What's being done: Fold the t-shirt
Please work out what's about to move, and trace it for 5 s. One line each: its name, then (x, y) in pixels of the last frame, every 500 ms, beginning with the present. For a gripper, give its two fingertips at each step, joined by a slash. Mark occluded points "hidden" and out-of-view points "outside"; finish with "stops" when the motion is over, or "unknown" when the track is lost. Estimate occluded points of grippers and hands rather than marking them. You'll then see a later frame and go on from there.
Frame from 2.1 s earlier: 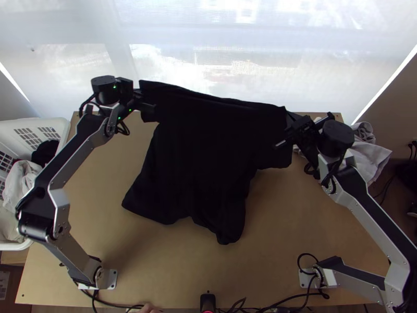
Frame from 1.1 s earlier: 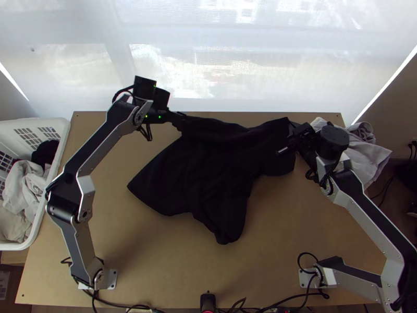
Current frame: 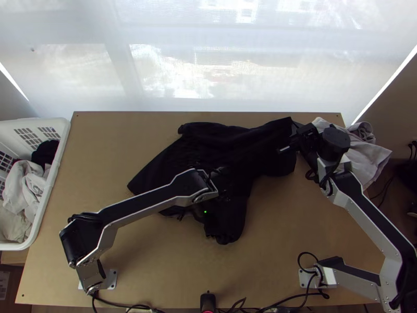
black t-shirt: (212, 171) (212, 171) (212, 170) (216, 167) (227, 159) (232, 149) (225, 156) (219, 163) stops
robot's left gripper: (207, 213)/(215, 235) (214, 226)/(220, 249) (218, 232)/(222, 250) (218, 225)/(218, 225) (190, 174)/(190, 174) (147, 132)/(147, 132) (144, 145)/(144, 145) (148, 154)/(148, 154) (147, 157)/(147, 157) stops
robot's right gripper: (291, 120)/(291, 120) (291, 119)/(291, 119) (292, 119)/(293, 119) (296, 116)/(296, 116) (303, 103)/(303, 103) (305, 93)/(305, 92) (280, 116)/(281, 116) (263, 112)/(264, 112) (263, 129)/(283, 118) (269, 167)/(288, 156) (265, 182)/(281, 174)

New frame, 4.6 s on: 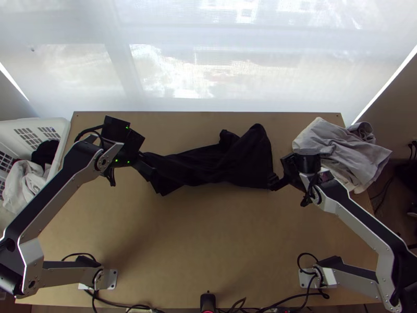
black t-shirt: (217, 164) (217, 164) (217, 163) (211, 161) (200, 153) (204, 136) (200, 155) (205, 184) (207, 180) (209, 194) (216, 208)
robot's left gripper: (145, 157)/(145, 157) (144, 157)/(144, 157) (144, 157)/(144, 157) (140, 152)/(140, 152) (117, 131)/(117, 131) (70, 103)/(70, 103) (28, 111)/(28, 111) (23, 143)/(23, 143) (21, 151)/(21, 151) outside (42, 182)/(42, 182)
robot's right gripper: (267, 172)/(286, 161) (265, 183)/(281, 176) (265, 182)/(270, 180) (272, 172)/(272, 172) (295, 134)/(295, 134) (346, 97)/(347, 97) (407, 107)/(408, 107) outside outside outside outside

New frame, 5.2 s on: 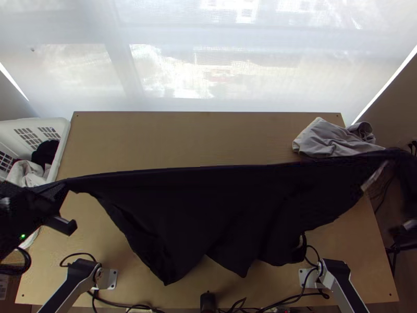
black t-shirt: (220, 210) (212, 196) (206, 187) (203, 174) (200, 167) (199, 167) (199, 170) (200, 174) (200, 178) (201, 181) (201, 182)
robot's left gripper: (71, 179)/(71, 179) (114, 155)/(114, 155) (128, 134)/(128, 134) (128, 121)/(128, 121) (132, 117)/(132, 117) (136, 114)/(136, 114) (134, 113)/(134, 113) (128, 126)/(128, 126) (130, 139)/(130, 139) (133, 149)/(133, 149) (129, 164)/(143, 170)
robot's right gripper: (400, 148)/(400, 148) (323, 120)/(323, 120) (281, 107)/(281, 107) (266, 93)/(266, 93) (261, 94)/(261, 94) (258, 97)/(259, 97) (258, 103)/(258, 103) (259, 116)/(259, 116) (267, 131)/(267, 131) (267, 143)/(267, 143) (262, 156)/(275, 152)

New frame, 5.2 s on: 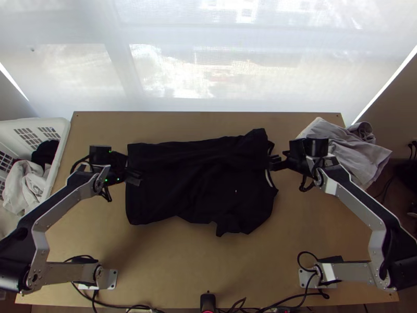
robot's left gripper: (127, 169)/(144, 176) (127, 199)/(145, 207) (133, 221)/(147, 230) (136, 221)/(146, 226) (139, 219)/(140, 219) (136, 219)/(136, 219) (134, 216)/(134, 216) (134, 216)/(134, 216) (133, 215)/(133, 215) (130, 213)/(130, 213) (123, 212)/(123, 212)
robot's right gripper: (265, 155)/(283, 151) (276, 160)/(297, 156) (279, 172)/(300, 166) (276, 185)/(297, 177) (274, 189)/(295, 180) (259, 211)/(276, 195) (242, 241)/(251, 218) (230, 240)/(236, 219) (229, 229)/(229, 227) (237, 223)/(237, 222) (240, 211)/(240, 211)

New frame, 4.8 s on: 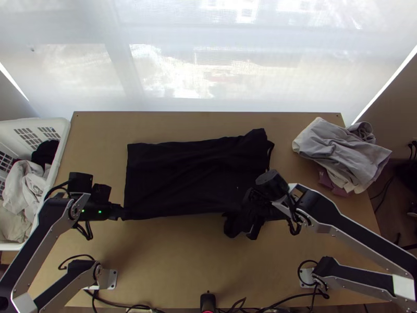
black t-shirt: (201, 179) (202, 179) (203, 186) (203, 183) (203, 177) (203, 172) (203, 169) stops
robot's left gripper: (125, 213)/(125, 213) (121, 212)/(121, 212) (119, 217)/(119, 217) (120, 209)/(120, 209) (121, 182)/(121, 182) (124, 158)/(124, 158) (128, 153)/(128, 153) (127, 156)/(127, 156) (126, 157)/(133, 158) (120, 161)/(136, 164) (124, 167)/(140, 169)
robot's right gripper: (238, 215)/(239, 215) (245, 211)/(245, 211) (248, 223)/(248, 223) (246, 210)/(246, 210) (244, 179)/(244, 179) (244, 155)/(244, 155) (241, 142)/(241, 142) (239, 140)/(239, 140) (238, 144)/(242, 140) (230, 144)/(243, 131) (215, 165)/(227, 149)

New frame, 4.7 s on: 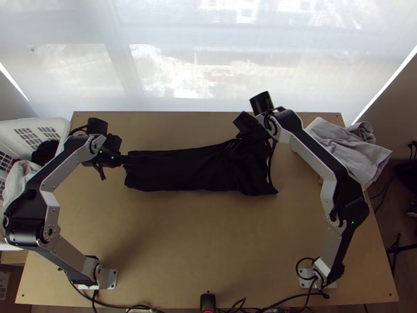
black t-shirt: (205, 169) (205, 169) (205, 169) (206, 168) (207, 167) (209, 165) (215, 163) (225, 161) (232, 162) (238, 164) (240, 167)
robot's left gripper: (121, 165)/(137, 168) (125, 165)/(141, 167) (128, 168)/(144, 170) (142, 171)/(143, 171) (146, 158)/(146, 158) (159, 141)/(159, 141) (180, 132)/(180, 132) (197, 125)/(198, 125) (229, 123)/(230, 123) (250, 138)/(250, 139) (263, 152)/(266, 154)
robot's right gripper: (223, 151)/(236, 136) (214, 168)/(226, 152) (214, 172)/(225, 156) (215, 176)/(227, 161) (215, 182)/(226, 167) (215, 185)/(227, 170) (217, 174)/(230, 159) (239, 157)/(255, 141) (268, 153)/(288, 139) (273, 155)/(294, 143) (273, 160)/(294, 147)

